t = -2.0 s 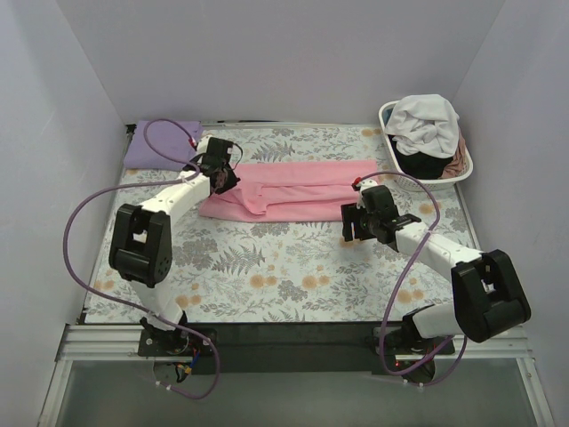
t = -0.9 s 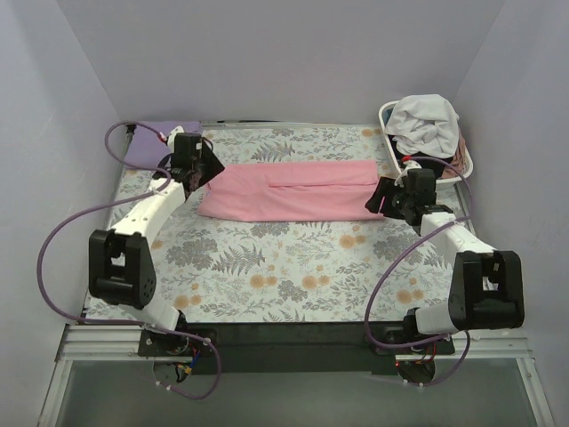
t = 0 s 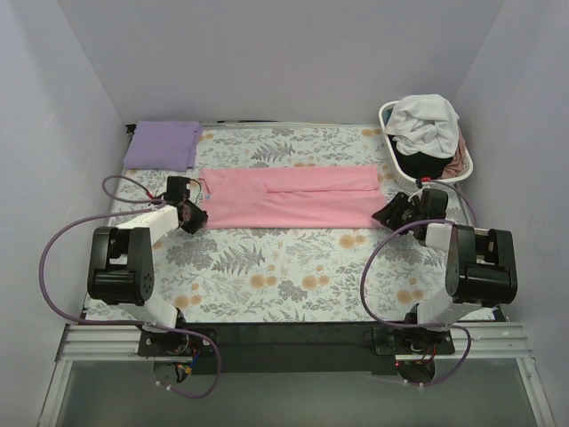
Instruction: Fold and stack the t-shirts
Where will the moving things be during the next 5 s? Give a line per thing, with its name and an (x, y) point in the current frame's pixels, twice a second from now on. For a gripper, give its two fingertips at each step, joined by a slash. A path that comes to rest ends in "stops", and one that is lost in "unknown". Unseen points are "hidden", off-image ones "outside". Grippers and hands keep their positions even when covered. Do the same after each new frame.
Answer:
pink t-shirt: (291, 197) (292, 203) (293, 207) (294, 210) (294, 210) (294, 210) (287, 216) (279, 226) (279, 225) (282, 222) (298, 211)
robot's left gripper: (202, 222)/(203, 218) (195, 236)/(196, 221) (220, 222)/(221, 213) (213, 224)/(215, 208) (227, 214)/(230, 203) (232, 205)/(236, 196) (233, 184)/(239, 173) (229, 179)/(241, 161) (195, 198)/(205, 175) (195, 222)/(205, 200) (195, 222)/(206, 200)
robot's right gripper: (374, 215)/(383, 221) (365, 225)/(377, 229) (353, 211)/(364, 215) (349, 207)/(360, 209) (336, 215)/(349, 214) (348, 232)/(362, 231) (311, 273)/(323, 268) (286, 269)/(297, 261) (240, 225)/(248, 217) (229, 200)/(238, 194) (271, 162)/(283, 161)

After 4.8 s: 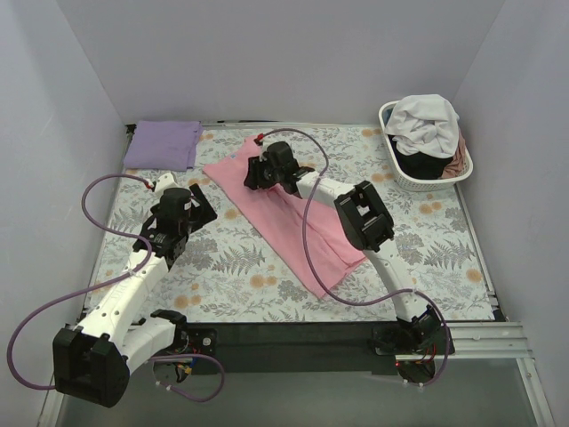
pink t-shirt: (286, 215) (312, 206) (312, 206) (308, 205) (299, 204) (301, 205) (301, 206) (301, 206) (301, 206) (300, 207) (299, 211)
robot's left gripper: (195, 222)/(205, 200) (195, 222)/(206, 200) (198, 223)/(209, 201) (198, 223)/(209, 201) (200, 226)/(212, 205) (219, 241)/(230, 219) (234, 257)/(246, 235) (245, 274)/(258, 253) (258, 277)/(272, 260) (259, 278)/(272, 262) (255, 279)/(264, 269)
robot's right gripper: (246, 181)/(256, 178) (287, 151)/(299, 149) (307, 252)/(313, 248) (299, 278)/(304, 275) (275, 276)/(281, 272) (292, 273)/(299, 268) (306, 275)/(312, 272) (330, 254)/(340, 250) (345, 266)/(357, 264) (348, 268)/(348, 268) (339, 281)/(339, 281)

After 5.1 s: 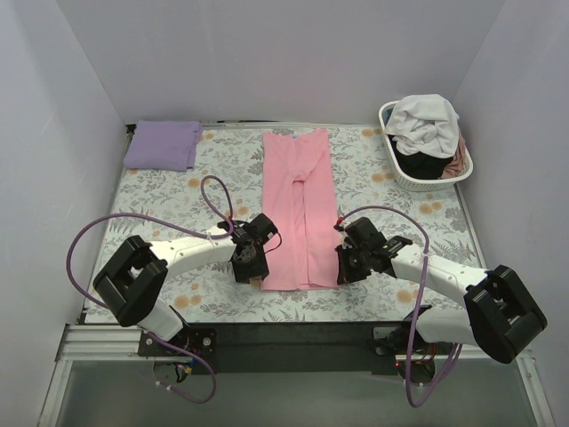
pink t-shirt: (299, 212) (299, 212) (298, 213) (297, 219) (299, 181) (298, 169) (300, 165) (301, 163) (301, 163) (301, 163) (295, 186)
robot's left gripper: (255, 280)/(262, 272) (257, 282)/(265, 274) (263, 282)/(264, 281) (260, 285)/(260, 285) (271, 206)/(271, 206) (264, 174)/(264, 174) (270, 161)/(270, 161) (270, 156)/(271, 155) (262, 169)/(272, 155) (276, 167)/(279, 163) (274, 195)/(276, 192)
robot's right gripper: (339, 281)/(339, 281) (338, 281)/(338, 281) (337, 281)/(337, 281) (340, 287)/(340, 287) (334, 205)/(334, 205) (332, 169)/(332, 169) (332, 162)/(332, 162) (336, 157)/(337, 157) (332, 161)/(342, 160) (330, 177)/(335, 176) (326, 207)/(329, 207)

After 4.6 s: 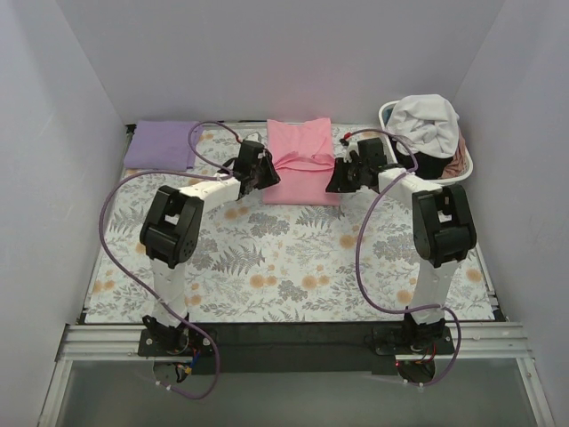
pink t-shirt: (301, 163) (293, 193) (284, 224) (278, 242) (278, 239) (278, 238) (281, 234) stops
robot's left gripper: (278, 178)/(280, 174) (270, 208)/(271, 205) (252, 275)/(256, 268) (257, 250)/(259, 246) (254, 230)/(256, 227) (247, 229)/(250, 222) (253, 255)/(254, 248) (260, 254)/(262, 247) (250, 272)/(251, 268) (238, 264)/(241, 255) (235, 270)/(241, 254)
robot's right gripper: (327, 188)/(331, 188) (327, 221)/(331, 221) (321, 270)/(325, 268) (305, 246)/(309, 245) (311, 230)/(315, 230) (308, 230)/(312, 229) (314, 227)/(317, 228) (311, 249)/(314, 248) (316, 273)/(319, 275) (266, 281)/(270, 280) (269, 285)/(273, 285)

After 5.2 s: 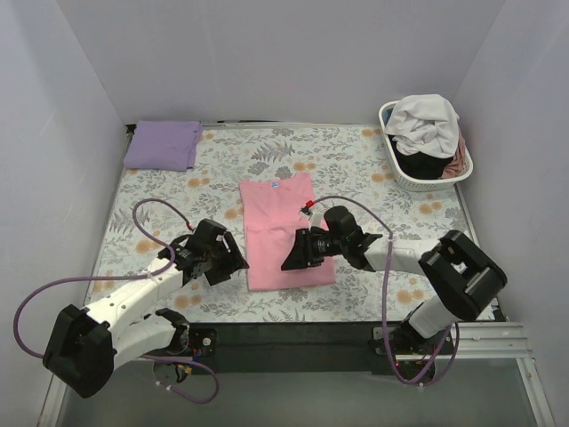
pink t-shirt: (284, 234) (284, 234) (284, 234) (282, 234) (282, 234) (282, 234) (281, 235) (284, 257) (288, 274) (287, 257) (285, 238)
robot's left gripper: (237, 275)/(245, 258) (237, 276)/(249, 258) (239, 281)/(251, 264) (240, 285)/(253, 269) (243, 286)/(254, 273) (245, 292)/(256, 282) (256, 287)/(256, 287) (257, 301)/(257, 301) (262, 328)/(262, 328) (256, 274)/(256, 274) (262, 241)/(262, 241)
robot's right gripper: (280, 267)/(287, 266) (324, 272)/(341, 267) (325, 281)/(338, 276) (324, 281)/(328, 280) (325, 281)/(325, 281) (324, 281)/(324, 281) (324, 281)/(324, 281) (330, 299)/(330, 299) (341, 325)/(341, 325) (330, 267)/(330, 267) (325, 242)/(325, 242)

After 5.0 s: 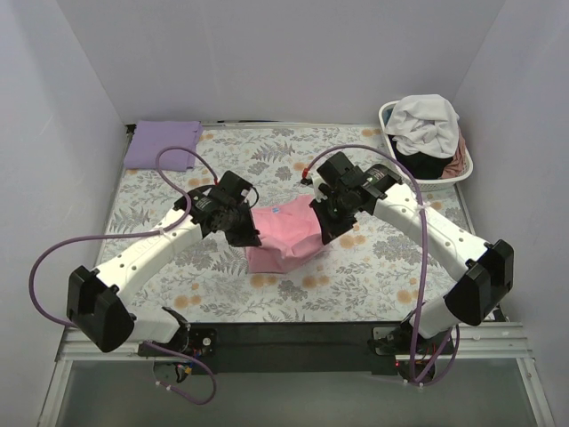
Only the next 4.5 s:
pink t-shirt: (285, 237) (286, 243) (292, 283) (290, 259) (291, 256) (291, 255) (291, 254) (288, 250) stops
robot's left gripper: (262, 240)/(262, 240) (258, 272)/(258, 272) (260, 320)/(260, 320) (255, 234)/(255, 234) (260, 231)/(261, 230) (256, 232)/(262, 221) (266, 229)/(266, 229) (263, 221)/(263, 219) (260, 229)/(260, 222) (251, 262)/(251, 259)
robot's right gripper: (325, 241)/(325, 241) (337, 271)/(337, 271) (342, 319)/(342, 319) (323, 233)/(323, 233) (321, 235)/(322, 234) (323, 225)/(332, 222) (306, 234)/(312, 233) (316, 221)/(322, 222) (302, 252)/(306, 250) (317, 268)/(320, 269)

